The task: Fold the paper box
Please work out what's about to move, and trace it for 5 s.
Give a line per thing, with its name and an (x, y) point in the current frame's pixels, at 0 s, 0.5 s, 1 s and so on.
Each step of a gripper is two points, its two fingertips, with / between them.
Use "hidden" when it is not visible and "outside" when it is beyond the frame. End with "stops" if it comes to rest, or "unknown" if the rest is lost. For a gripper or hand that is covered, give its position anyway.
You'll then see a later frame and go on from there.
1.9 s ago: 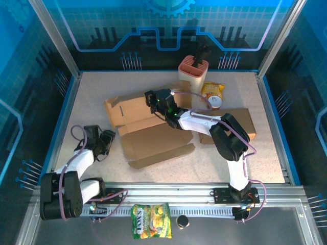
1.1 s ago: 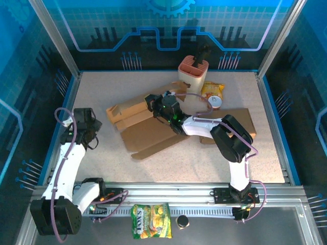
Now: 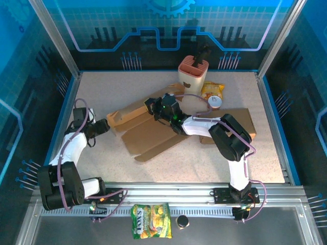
robot's left gripper: (96, 129)/(106, 125) (102, 127)/(113, 125) (107, 126)/(117, 126) (89, 122)/(97, 120) (105, 120)/(110, 117) (112, 123)/(117, 121) (115, 128)/(122, 126) (118, 128)/(124, 127) (121, 126)/(126, 127) (121, 126)/(127, 127) (120, 124)/(126, 124)

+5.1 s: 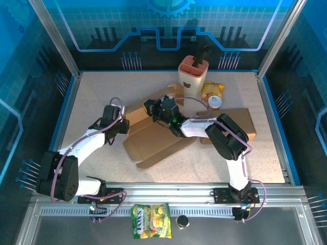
brown cardboard box with lid flaps: (156, 126) (157, 126) (157, 125) (157, 125) (157, 126) (155, 122) (160, 104) (164, 93) stops
robot's left gripper: (120, 123)/(126, 124) (122, 123)/(125, 123) (122, 122)/(124, 122) (123, 121)/(123, 121) (123, 120)/(123, 120) (119, 113)/(120, 113) (121, 107)/(121, 107) (130, 107)/(131, 107) (132, 108)/(132, 107) stops
robot's right gripper: (143, 104)/(143, 104) (144, 102)/(144, 103) (144, 102)/(144, 102) (144, 102)/(144, 102) (144, 100)/(146, 107) (159, 79)/(163, 88) (197, 70)/(204, 77) (200, 77)/(207, 83) (192, 67)/(199, 73) (185, 61)/(192, 67) (178, 60)/(185, 67)

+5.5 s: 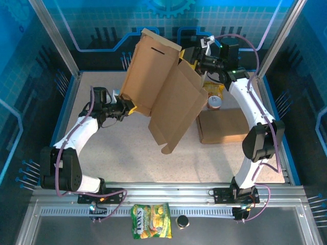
brown cardboard box with lid flaps: (165, 90) (164, 90) (164, 89) (163, 89) (163, 88) (163, 88) (163, 90) (163, 101) (162, 104) stops
robot's right gripper: (180, 56)/(184, 63) (180, 58)/(183, 65) (187, 58)/(189, 64) (182, 56)/(184, 62) (175, 56)/(177, 62) (177, 57)/(180, 63) (206, 49)/(210, 53) (195, 53)/(199, 56) (183, 57)/(187, 58) (177, 63)/(181, 63) (175, 70)/(180, 68)

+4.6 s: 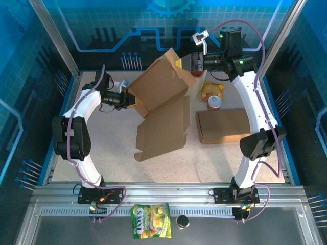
brown cardboard box with lid flaps: (161, 106) (162, 106) (160, 107) (160, 108) (160, 107) (160, 108) (161, 108) (164, 107) (166, 107) (168, 110) (165, 119)
robot's left gripper: (138, 104)/(138, 103) (137, 104)/(137, 103) (137, 104)/(137, 104) (137, 104)/(137, 104) (137, 104)/(137, 104) (137, 103)/(137, 103) (137, 103)/(137, 103) (137, 103)/(137, 103) (137, 105)/(137, 105) (139, 106)/(139, 106) (133, 113)/(133, 113)
robot's right gripper: (176, 64)/(180, 63) (175, 70)/(179, 68) (172, 71)/(177, 69) (175, 71)/(178, 70) (178, 69)/(180, 68) (174, 69)/(177, 68) (169, 77)/(175, 74) (171, 78)/(181, 72) (181, 72)/(181, 72) (184, 73)/(184, 73) (182, 89)/(182, 88)

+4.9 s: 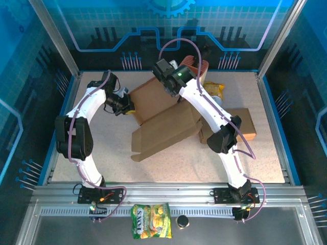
brown cardboard box with lid flaps: (166, 116) (161, 130) (159, 131) (157, 131) (156, 136) stops
robot's left gripper: (134, 112)/(135, 111) (129, 123)/(130, 123) (131, 126)/(131, 126) (131, 126)/(133, 125) (131, 127)/(131, 127) (130, 127)/(130, 127) (129, 121)/(138, 120) (129, 122)/(137, 119) (128, 120)/(135, 117) (123, 125)/(128, 122) (126, 124)/(128, 122)
robot's right gripper: (182, 85)/(183, 84) (180, 105)/(181, 105) (181, 112)/(182, 112) (183, 117)/(183, 117) (183, 118)/(184, 118) (182, 119)/(183, 119) (182, 120)/(183, 120) (183, 122)/(184, 122) (183, 123)/(184, 123) (184, 125)/(185, 125) (185, 126)/(185, 126)

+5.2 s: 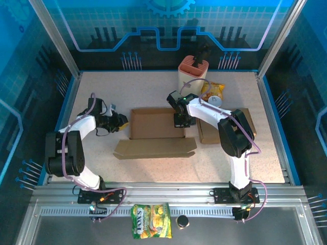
brown cardboard box with lid flaps: (156, 134) (156, 134) (156, 133) (157, 132) (158, 133) (159, 134) (159, 135) (159, 135) (158, 129) (157, 118) (156, 112)
robot's left gripper: (127, 125)/(129, 122) (128, 126)/(130, 124) (129, 128)/(131, 125) (131, 128)/(132, 127) (134, 127)/(134, 127) (132, 129)/(132, 129) (132, 130)/(133, 130) (131, 132)/(137, 131) (130, 119)/(142, 115) (99, 101)/(111, 94) (107, 129)/(113, 123)
robot's right gripper: (184, 126)/(185, 126) (184, 126)/(185, 126) (184, 126)/(185, 126) (184, 126)/(185, 126) (186, 127)/(186, 126) (186, 126)/(186, 126) (186, 127)/(186, 127) (186, 128)/(187, 128) (187, 131)/(188, 131) (184, 132)/(184, 132) (176, 136)/(176, 137)

